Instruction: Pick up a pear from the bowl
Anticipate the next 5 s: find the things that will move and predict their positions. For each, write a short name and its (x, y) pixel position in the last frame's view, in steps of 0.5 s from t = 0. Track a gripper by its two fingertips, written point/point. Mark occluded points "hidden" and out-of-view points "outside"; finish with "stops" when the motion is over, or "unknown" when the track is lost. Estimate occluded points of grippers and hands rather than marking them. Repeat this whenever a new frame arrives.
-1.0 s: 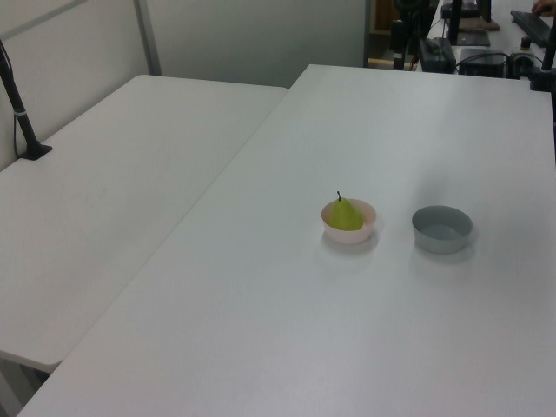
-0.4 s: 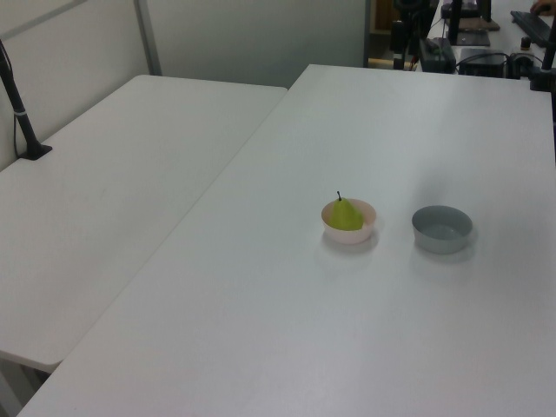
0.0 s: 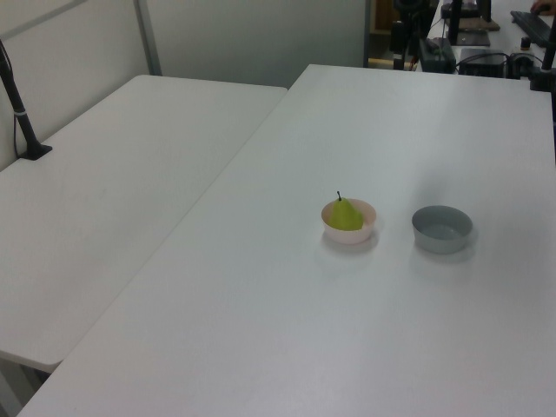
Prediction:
green pear: (346, 218) (346, 218) (346, 218) (346, 218) (346, 218) (346, 218) (346, 218) (344, 217) (342, 215) (339, 202) (343, 175)
gripper: (413, 57)/(399, 70) (401, 66)/(390, 80) (378, 95)/(377, 114) (371, 118)/(373, 140) (352, 161)/(355, 185) (348, 192)/(353, 217) (347, 202)/(354, 225) (346, 207)/(354, 227) (346, 208)/(354, 225) (343, 193)/(350, 210) (347, 160)/(354, 176)

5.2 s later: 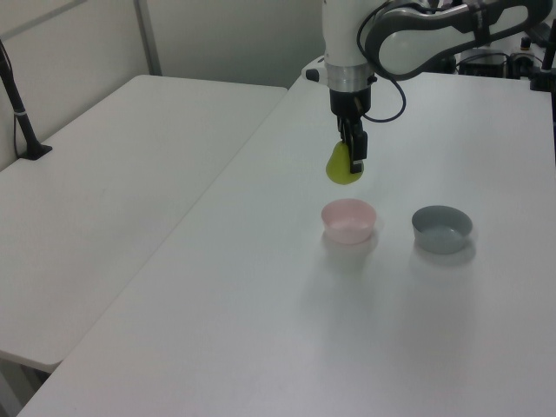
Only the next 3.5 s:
green pear: (344, 163) (355, 132) (368, 112) (367, 133) (362, 163) stops
gripper: (348, 156)/(356, 171) (362, 126)/(364, 139) (376, 107)/(376, 119) (374, 128)/(375, 141) (368, 157)/(370, 170) (367, 155)/(369, 174) (362, 120)/(360, 140) (381, 76)/(376, 94)

